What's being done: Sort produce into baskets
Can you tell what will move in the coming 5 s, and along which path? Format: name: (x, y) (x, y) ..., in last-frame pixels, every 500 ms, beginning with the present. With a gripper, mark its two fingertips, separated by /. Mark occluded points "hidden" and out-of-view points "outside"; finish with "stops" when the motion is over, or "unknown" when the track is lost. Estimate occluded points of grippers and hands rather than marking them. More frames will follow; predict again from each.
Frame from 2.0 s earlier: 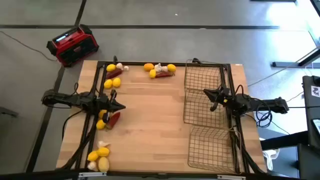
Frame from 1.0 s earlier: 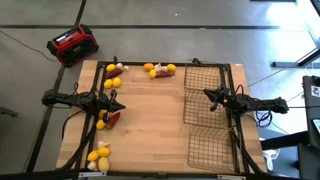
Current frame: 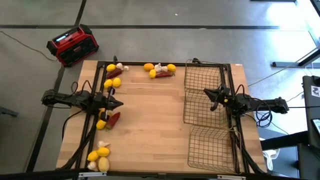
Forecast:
robot's left gripper: (123, 104)/(123, 104) (124, 100)/(124, 100) (124, 96)/(124, 96) (120, 86)/(120, 86) (119, 82)/(119, 82) (124, 77)/(124, 77) (139, 70)/(139, 70) (145, 64)/(147, 66) (145, 57)/(152, 63) (148, 65)/(154, 71) (150, 67)/(155, 72)
robot's right gripper: (204, 90)/(204, 89) (205, 88)/(205, 88) (205, 88)/(205, 87) (205, 87)/(206, 87) (209, 83)/(209, 82) stops

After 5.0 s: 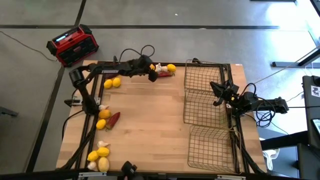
yellow lemon: hidden hidden hidden hidden (155, 71) (162, 77) (171, 84) (173, 87) (173, 89) (174, 91) (173, 94)
robot's left gripper: (150, 67)/(155, 72) (149, 69)/(154, 73) (150, 71)/(156, 75) (151, 72)/(155, 77) (152, 73)/(155, 77) (164, 75)/(165, 81) (173, 84)/(173, 90) (174, 85)/(174, 91) (174, 87)/(174, 94) (175, 89)/(174, 96) (175, 94)/(174, 100)
robot's right gripper: (210, 83)/(210, 82) (210, 83)/(210, 83) (209, 83)/(210, 83) (210, 83)/(210, 83) (210, 83)/(210, 83) (208, 89)/(208, 88) (210, 92)/(210, 86) (203, 92)/(204, 85) (187, 92)/(190, 85) (175, 97)/(178, 89) (173, 99)/(175, 90)

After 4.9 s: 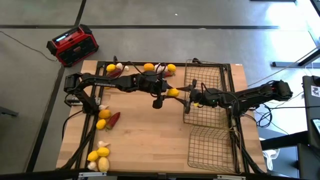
yellow lemon: (173, 93) (173, 97) (173, 97) (176, 91) (187, 76) hidden hidden hidden hidden hidden (202, 83)
robot's left gripper: (175, 92)/(174, 98) (175, 96)/(174, 102) (175, 95)/(174, 102) (164, 89)/(163, 97) stops
robot's right gripper: (174, 98)/(176, 89) (173, 101)/(174, 94) (173, 100)/(174, 94) (176, 93)/(178, 88) (186, 77)/(189, 73) (201, 73)/(204, 70) (207, 78)/(211, 76) (205, 81)/(209, 79) (205, 83)/(208, 81) (203, 83)/(209, 79) (198, 72)/(205, 68)

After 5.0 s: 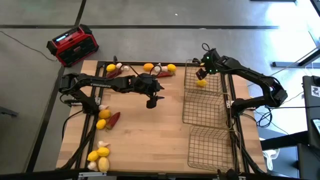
orange-yellow lemon: (149, 67) (149, 67) (149, 67) (149, 67) (148, 67) (148, 67) (148, 67) (149, 69) (157, 74) (162, 84) (164, 84)
robot's left gripper: (164, 90)/(164, 98) (160, 83)/(161, 92) (152, 70)/(154, 78) (148, 65)/(151, 72) (149, 61)/(151, 68) (148, 64)/(151, 70) (148, 67)/(149, 72) (150, 68)/(151, 74) (157, 71)/(158, 78) (165, 83)/(165, 91) (165, 80)/(165, 88)
robot's right gripper: (198, 72)/(205, 68) (185, 74)/(190, 67) (183, 73)/(187, 67) (183, 73)/(187, 67) (183, 73)/(188, 66) (183, 74)/(188, 67) (183, 74)/(188, 67) (183, 73)/(188, 66) (178, 79)/(181, 71) (171, 90)/(172, 82) (165, 89)/(167, 84)

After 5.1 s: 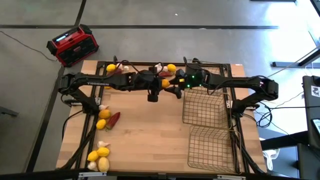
robot's left gripper: (165, 79)/(165, 87) (165, 80)/(165, 88) (165, 79)/(165, 87) (166, 79)/(166, 87) (165, 79)/(166, 87) (159, 79)/(160, 89) (155, 82)/(156, 91) stops
robot's right gripper: (164, 89)/(166, 83) (163, 85)/(165, 80) (163, 86)/(166, 80) (163, 84)/(165, 80) (164, 84)/(165, 80) (167, 78)/(169, 74) (191, 70)/(194, 66) (199, 74)/(203, 71) (197, 79)/(201, 77) (195, 83)/(200, 81) (195, 84)/(199, 82)

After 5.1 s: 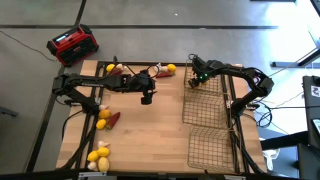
white garlic bulb: (158, 68) (158, 68) (158, 68) (158, 68) (158, 68) (158, 68) (158, 68) (158, 69) (158, 67) (166, 68) (175, 81)
robot's left gripper: (156, 82)/(157, 91) (156, 82)/(157, 91) (156, 79)/(157, 89) (154, 70)/(156, 79) (155, 65)/(158, 72) (158, 60)/(161, 66) (160, 62)/(162, 68) (161, 65)/(161, 66) (162, 63)/(162, 63) (169, 66)/(169, 67) (178, 80)/(178, 81)
robot's right gripper: (194, 84)/(200, 82) (194, 83)/(201, 80) (196, 76)/(203, 72) (195, 71)/(202, 66) stops

